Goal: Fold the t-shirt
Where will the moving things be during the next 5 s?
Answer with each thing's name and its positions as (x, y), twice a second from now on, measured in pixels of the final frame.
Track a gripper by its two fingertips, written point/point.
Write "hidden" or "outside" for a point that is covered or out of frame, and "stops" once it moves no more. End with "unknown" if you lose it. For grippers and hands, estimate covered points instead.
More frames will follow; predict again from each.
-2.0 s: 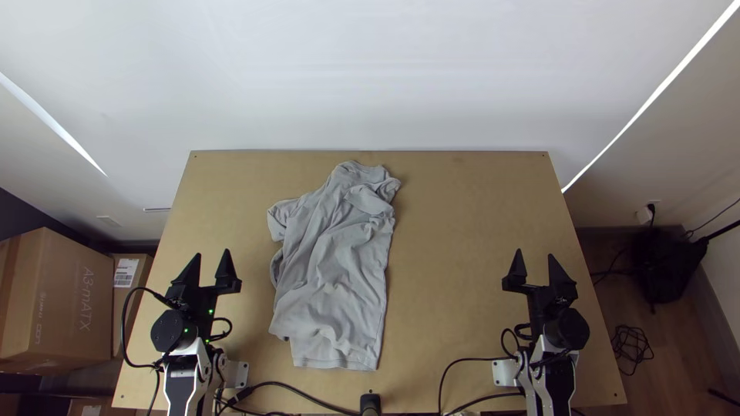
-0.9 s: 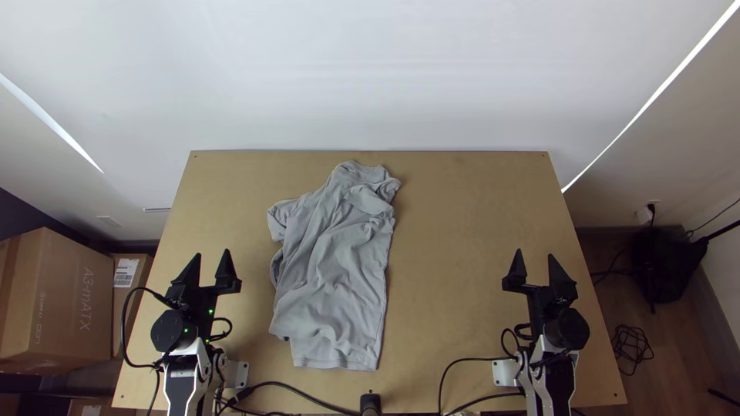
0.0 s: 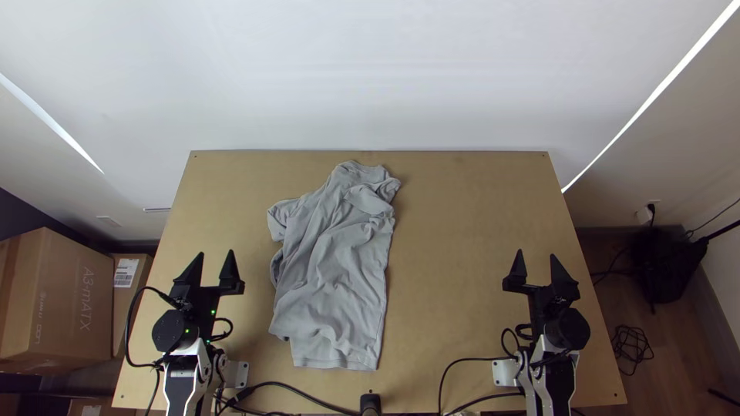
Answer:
robot's left gripper: (206, 253)/(238, 251) (190, 229)/(229, 231) (215, 168)/(255, 181) (262, 216)/(294, 235) (264, 237)/(295, 253) (264, 241)/(294, 257) (268, 244)/(296, 263) (307, 272)/(322, 305) (343, 316)/(351, 351) (362, 325)/(369, 360) (366, 338)/(372, 374)
robot's right gripper: (518, 248)/(553, 253) (510, 230)/(548, 228) (472, 152)/(510, 147) (421, 137)/(448, 142) (393, 159)/(412, 178) (372, 169)/(392, 187) (381, 173)/(402, 189) (393, 173)/(415, 189) (406, 166)/(429, 183) (416, 164)/(437, 181) (420, 161)/(441, 179)

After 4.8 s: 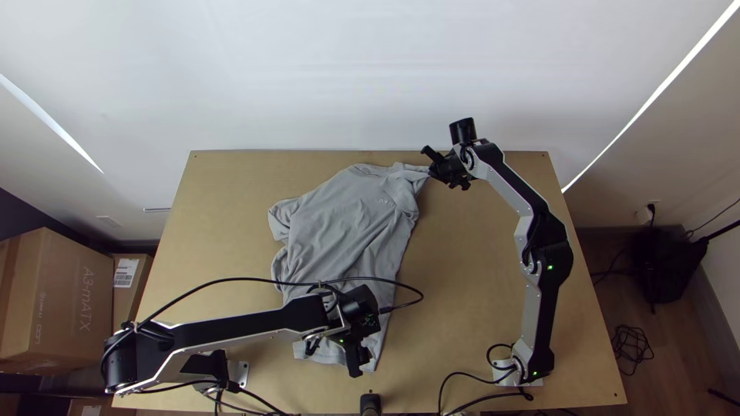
grey t-shirt: (345, 260) (347, 259) (358, 251) (364, 225) (369, 200) (369, 164) (418, 140) (376, 201) (366, 243) (370, 275) (377, 276)
robot's left gripper: (365, 333)/(372, 369) (367, 341)/(374, 376) (362, 325)/(373, 356) (325, 254)/(347, 276) (295, 191)/(295, 191) (232, 110)/(269, 121) (190, 76)/(197, 78) (38, 98)/(93, 115) (91, 138)/(98, 141) (231, 194)/(231, 194) (263, 199)/(263, 199)
robot's right gripper: (418, 162)/(439, 180) (422, 160)/(442, 178) (438, 157)/(457, 177) (453, 156)/(474, 175) (483, 110)/(506, 129) (501, 71)/(532, 86) (580, 22)/(614, 37) (630, 100)/(654, 99) (614, 127)/(628, 115) (451, 172)/(476, 172) (441, 167)/(462, 176)

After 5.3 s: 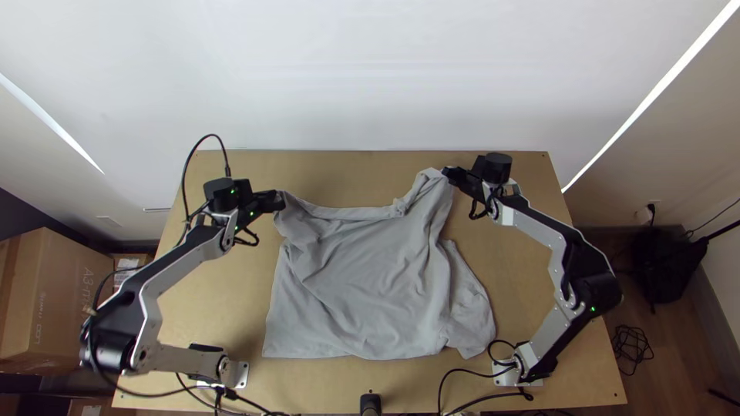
grey t-shirt: (378, 275) (379, 254) stops
robot's left gripper: (277, 193)/(277, 193) (267, 167)/(292, 164) (242, 154)/(269, 149) (226, 163)/(255, 159) (222, 175)/(253, 171) (223, 185)/(253, 181) (224, 192)/(254, 188) (224, 191)/(253, 188) (231, 223)/(262, 227) (237, 308)/(257, 333) (248, 335)/(267, 360)
robot's right gripper: (435, 162)/(456, 172) (443, 138)/(464, 149) (468, 131)/(488, 149) (513, 175)/(541, 186) (516, 245)/(538, 252) (488, 274)/(511, 273) (477, 286)/(500, 283) stops

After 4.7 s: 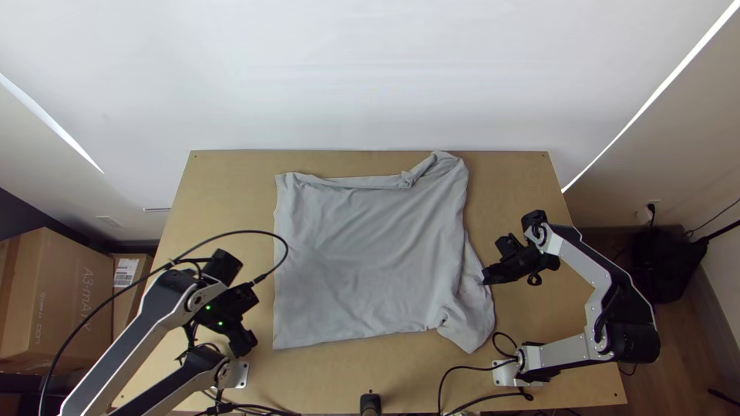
grey t-shirt: (379, 254) (379, 254) (379, 254) (380, 254) (387, 246) (377, 209) (361, 146) (353, 104) (359, 159) (365, 274) (373, 297)
robot's left gripper: (241, 322)/(258, 349) (254, 333)/(274, 357) (264, 340)/(284, 364) (282, 330)/(302, 353) (272, 288)/(297, 301) (230, 208)/(265, 215) (177, 108)/(223, 110) (93, 39)/(153, 32) outside (47, 170)/(102, 159) (211, 231)/(246, 231)
robot's right gripper: (472, 284)/(495, 281) (473, 284)/(495, 281) (473, 284)/(496, 281) (475, 283)/(499, 280) (491, 269)/(516, 268) (499, 210)/(528, 210) (511, 102)/(544, 103) (543, 28)/(592, 25) outside (636, 137)/(695, 134) (494, 201)/(531, 200)

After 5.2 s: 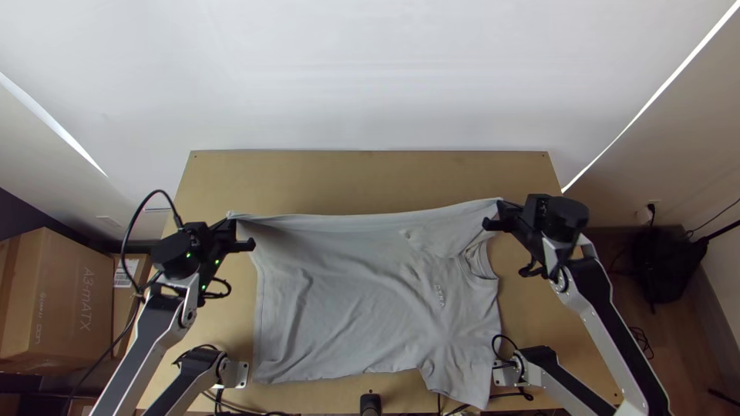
grey t-shirt: (377, 296) (377, 292) (375, 271) (375, 249) (375, 246) (375, 250) (375, 255) stops
robot's left gripper: (221, 217)/(255, 216) (244, 205)/(274, 205) (255, 181)/(282, 180) (258, 164)/(285, 162) (256, 170)/(283, 166) (251, 184)/(278, 179) (251, 205)/(277, 200) (251, 214)/(278, 209) (236, 213)/(264, 208) (228, 212)/(257, 207) (227, 212)/(256, 207)
robot's right gripper: (481, 199)/(514, 199) (465, 194)/(494, 198) (458, 174)/(484, 178) (455, 155)/(479, 160) (454, 155)/(479, 162) (459, 168)/(484, 175) (462, 184)/(488, 191) (463, 198)/(489, 205) (482, 223)/(511, 231) (486, 275)/(516, 282) (475, 288)/(504, 292)

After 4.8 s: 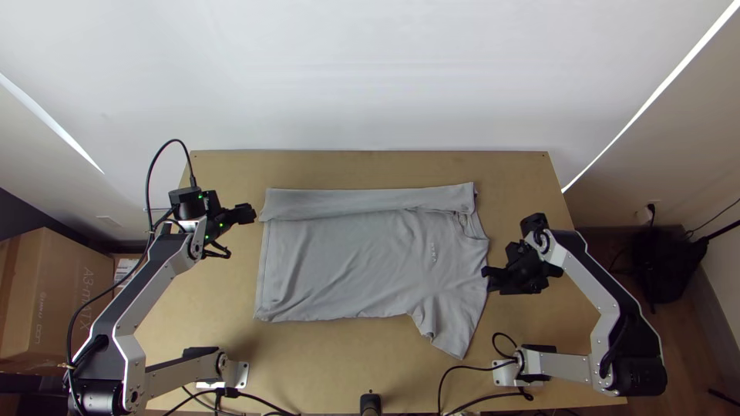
grey t-shirt: (375, 257) (375, 257) (375, 257) (375, 257) (375, 257) (377, 255) (376, 246) (374, 234) (371, 223) stops
robot's left gripper: (227, 212)/(256, 207) (227, 216)/(257, 211) (231, 271)/(257, 285) (241, 301)/(258, 327) (252, 307)/(268, 332) (239, 301)/(258, 321) (251, 280)/(251, 280) (256, 233)/(256, 233) (261, 205)/(261, 205) (254, 192)/(276, 201) (252, 192)/(272, 197)
robot's right gripper: (478, 288)/(508, 293) (467, 293)/(496, 295) (465, 296)/(493, 296) (463, 297)/(492, 297) (463, 297)/(492, 297) (481, 296)/(509, 300) (475, 269)/(504, 272) (470, 237)/(498, 240) (459, 202)/(486, 207) (456, 190)/(481, 195) (467, 189)/(493, 197)

